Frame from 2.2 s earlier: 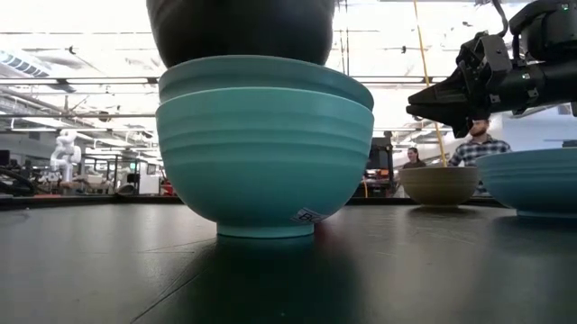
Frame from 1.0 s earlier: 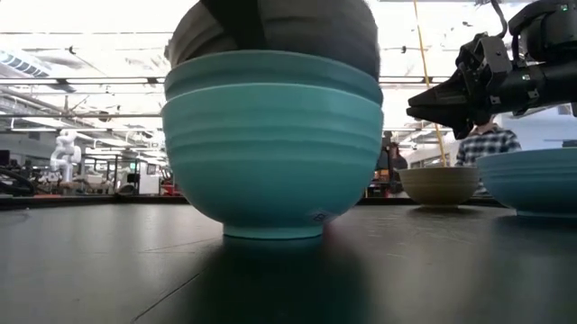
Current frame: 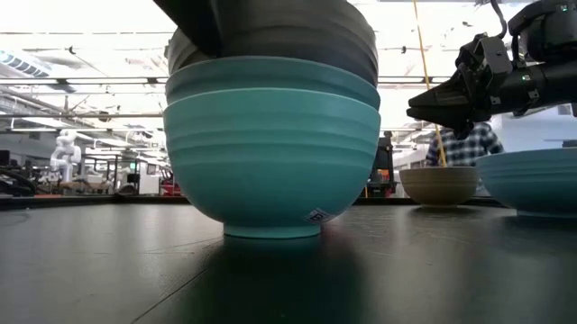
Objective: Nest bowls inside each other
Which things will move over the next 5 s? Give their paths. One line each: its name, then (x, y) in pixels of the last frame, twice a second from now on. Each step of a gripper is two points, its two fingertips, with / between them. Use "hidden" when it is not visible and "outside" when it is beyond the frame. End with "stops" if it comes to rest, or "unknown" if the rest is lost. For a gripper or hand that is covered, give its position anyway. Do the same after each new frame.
left gripper: (215, 55)/(236, 67) (207, 37)/(213, 43) (199, 19)/(190, 19) (147, 14)/(131, 9) (57, 16)/(45, 13) (21, 17)/(12, 19) (9, 32)/(4, 31) (7, 25)/(4, 31) (6, 18)/(5, 31) (12, 39)/(10, 52) (7, 43)/(3, 58)

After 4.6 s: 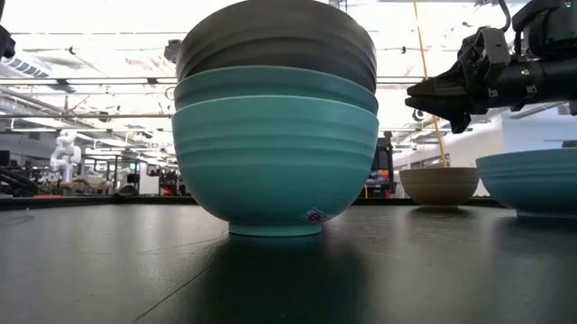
mint green bowl: (275, 163) (275, 163) (275, 163) (275, 163) (275, 163) (275, 163) (275, 163) (270, 162) (272, 158) (297, 157) (299, 161)
gray-blue bowl: (275, 135) (275, 135) (275, 135) (275, 135) (275, 135) (275, 135) (275, 135) (271, 133) (273, 121) (297, 117) (300, 126)
charcoal bowl: (276, 80) (276, 80) (276, 80) (276, 80) (276, 80) (276, 80) (276, 80) (271, 80) (272, 76) (296, 72) (299, 86)
coral red bowl: hidden hidden hidden (54, 12) (138, 11) (211, 10) (236, 9) (255, 22) (268, 41) (292, 44) (294, 55)
left gripper: (14, 43)/(11, 57) (16, 44)/(12, 58) (68, 44)/(67, 51) (154, 21)/(160, 28) outside outside outside outside outside outside outside

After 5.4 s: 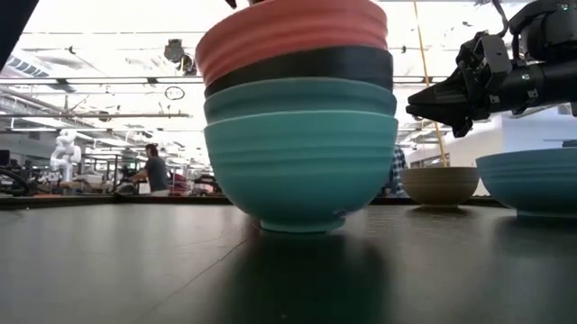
coral red bowl: (293, 70) (304, 88) stops
left gripper: (269, 27)/(274, 36) (298, 27)/(281, 47) (267, 31)/(251, 39) (255, 31)/(247, 32) (189, 27)/(185, 28) (165, 30)/(161, 32) (160, 51)/(157, 56) (160, 69)/(158, 73) stops
right gripper: (408, 99)/(406, 109) (408, 97)/(406, 108) (408, 98)/(406, 108) (408, 95)/(406, 106) (408, 96)/(406, 107) (407, 96)/(405, 106) (396, 78)/(395, 83) (359, 58)/(357, 63) (343, 76)/(339, 80) (328, 92)/(320, 94) (320, 98)/(308, 99)

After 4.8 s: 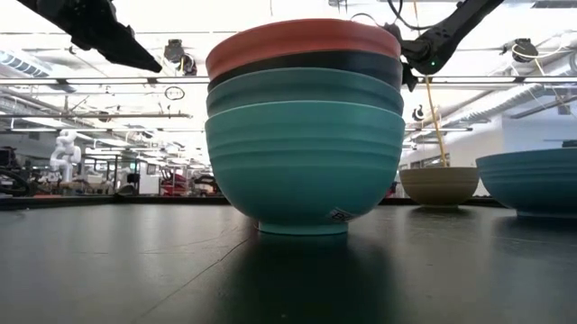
left gripper: (161, 67)/(159, 72) (160, 69)/(158, 74) (159, 72)/(156, 77) (157, 75)/(154, 79) (155, 78)/(151, 82) (154, 85)/(150, 89) stops
right gripper: (323, 95)/(312, 97) (316, 101)/(301, 103) (308, 114)/(293, 115) (301, 127)/(286, 127) (294, 140)/(278, 140) (292, 155)/(277, 155) (290, 167)/(276, 167) (285, 169)/(279, 169) (276, 151)/(270, 151) (254, 95)/(249, 95) (246, 74)/(242, 76)

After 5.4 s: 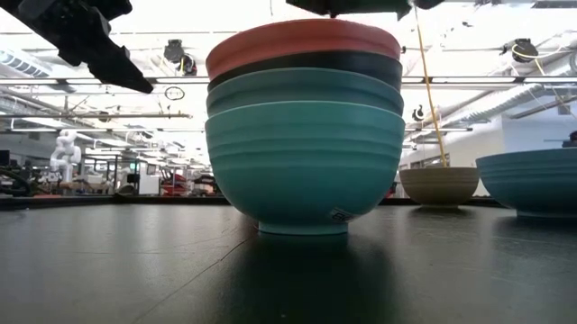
left gripper: (153, 88)/(150, 94) (160, 78)/(156, 84) (162, 73)/(159, 78) (163, 73)/(159, 78) (163, 73)/(159, 78) (161, 76)/(158, 80) (159, 79)/(155, 85) (158, 80)/(155, 85) (158, 81)/(154, 86) (155, 85)/(151, 89) (153, 85)/(149, 90)
right gripper: (240, 58)/(236, 61) (284, 38)/(280, 41) (293, 38)/(289, 41) (294, 63)/(290, 66) (295, 87)/(291, 90) (293, 93)/(288, 96) (288, 92)/(284, 94) (288, 110)/(284, 112) (288, 128)/(283, 130) (281, 144)/(276, 145) (274, 147)/(268, 149)

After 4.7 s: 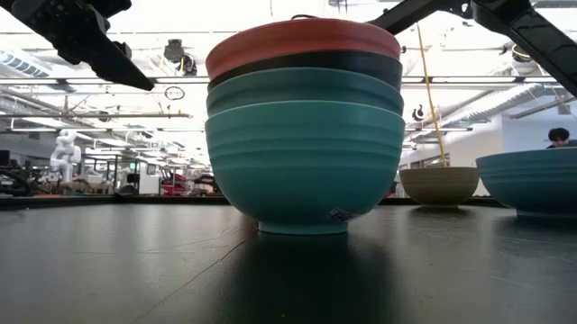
right gripper: (276, 149)/(270, 151) (272, 146)/(267, 148) (274, 143)/(267, 145) (287, 148)/(272, 149) (284, 157)/(270, 159) (267, 148)/(252, 150) (269, 155)/(255, 156) (271, 160)/(259, 162) (269, 158)/(263, 160) (264, 143)/(258, 144) (257, 109)/(251, 110)

